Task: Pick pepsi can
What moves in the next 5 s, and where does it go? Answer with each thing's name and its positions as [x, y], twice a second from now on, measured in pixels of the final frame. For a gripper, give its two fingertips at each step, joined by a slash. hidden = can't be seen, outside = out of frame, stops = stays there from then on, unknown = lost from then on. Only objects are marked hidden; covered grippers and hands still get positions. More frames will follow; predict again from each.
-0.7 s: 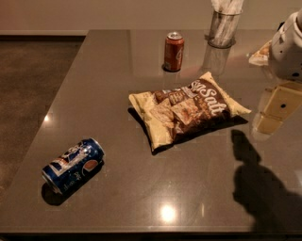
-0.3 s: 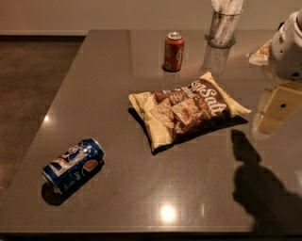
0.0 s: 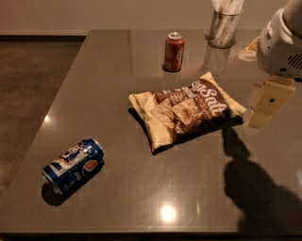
blue Pepsi can: [74, 166] [74, 166] [74, 166] [74, 166] [74, 166] [74, 166] [74, 166] [74, 166] [74, 166] [75, 164] [78, 146]
robot gripper: [250, 132]/[241, 57] [229, 124]/[216, 53] [203, 121]/[186, 54] [178, 127]/[150, 63] [155, 143]/[117, 80] [135, 162]/[88, 100] [118, 177]/[70, 119] [109, 181]/[67, 127] [100, 185]/[63, 135] [93, 175]/[74, 147] [97, 156]/[78, 128]

